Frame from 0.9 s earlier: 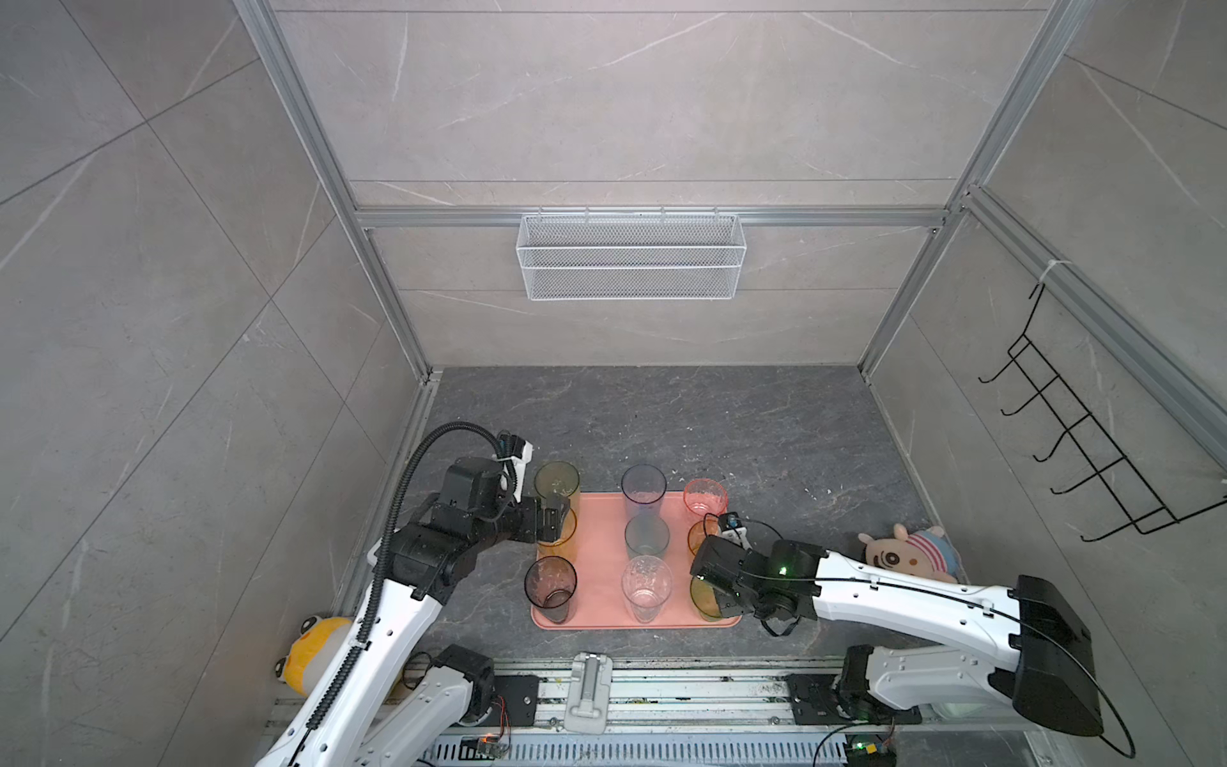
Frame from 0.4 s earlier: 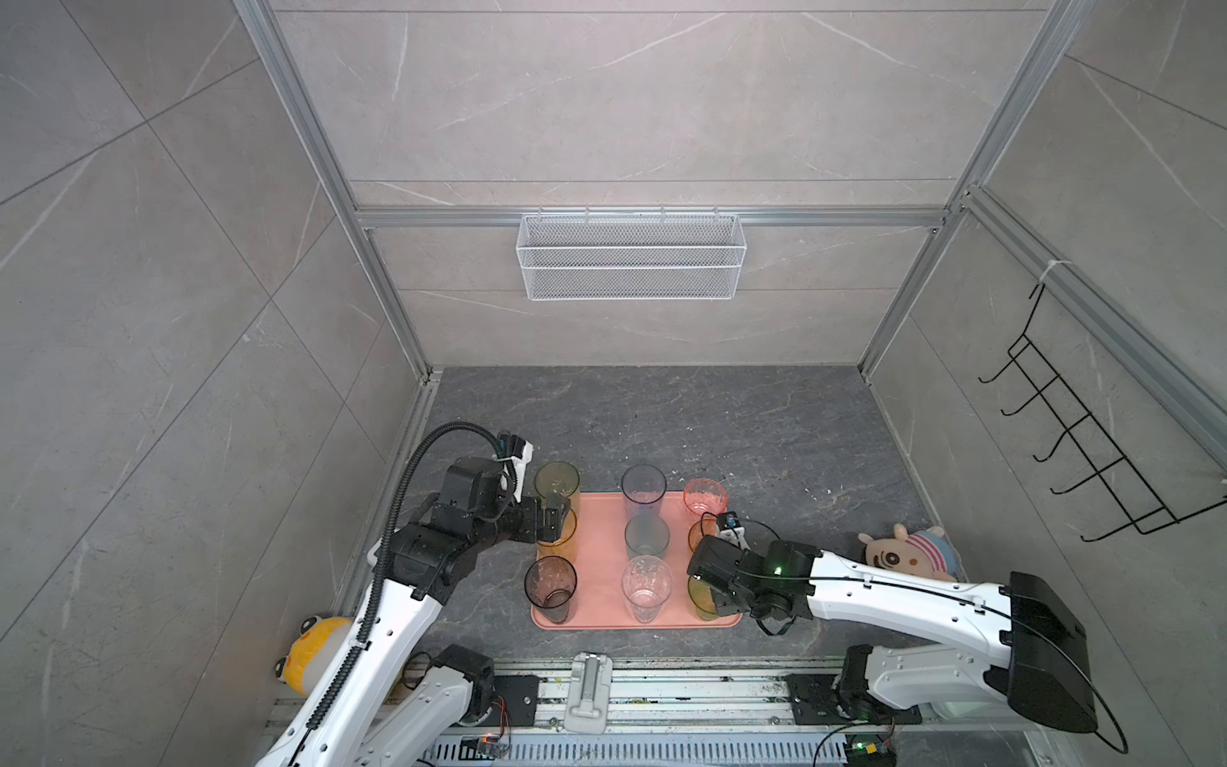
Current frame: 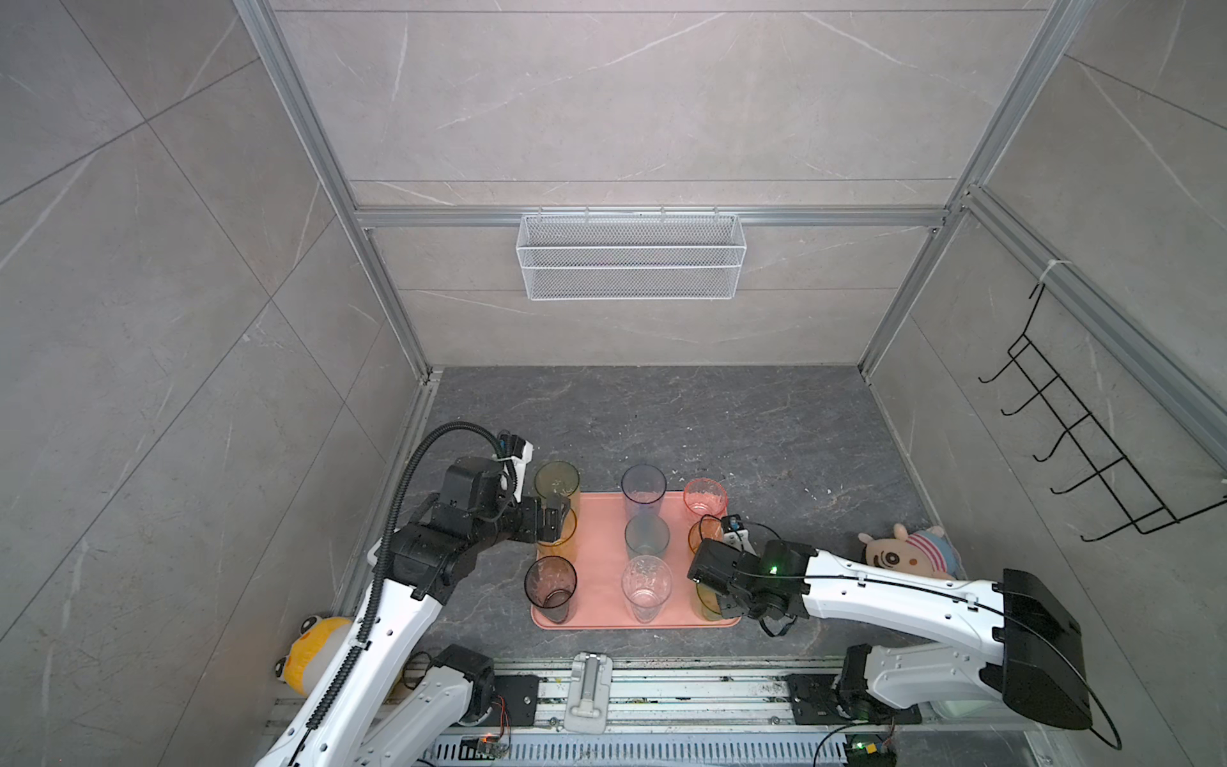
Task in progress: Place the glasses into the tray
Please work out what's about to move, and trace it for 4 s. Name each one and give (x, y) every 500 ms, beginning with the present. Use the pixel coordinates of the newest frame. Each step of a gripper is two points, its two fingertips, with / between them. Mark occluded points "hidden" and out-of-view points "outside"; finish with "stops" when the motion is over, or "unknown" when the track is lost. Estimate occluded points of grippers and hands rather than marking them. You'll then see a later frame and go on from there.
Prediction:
robot's left gripper: (518, 501)/(568, 504) (518, 501)/(568, 504) (518, 502)/(568, 503) (508, 482)/(560, 478) (483, 449)/(538, 437) (449, 460)/(504, 444) (436, 493)/(488, 481) (442, 493)/(490, 479) (459, 489)/(506, 480)
robot's right gripper: (736, 590)/(743, 588) (731, 589)/(746, 586) (726, 571)/(745, 567) (727, 525)/(757, 519) (741, 465)/(790, 460) (756, 446)/(811, 447) (807, 456)/(860, 470) (798, 474)/(847, 484) (780, 464)/(827, 468)

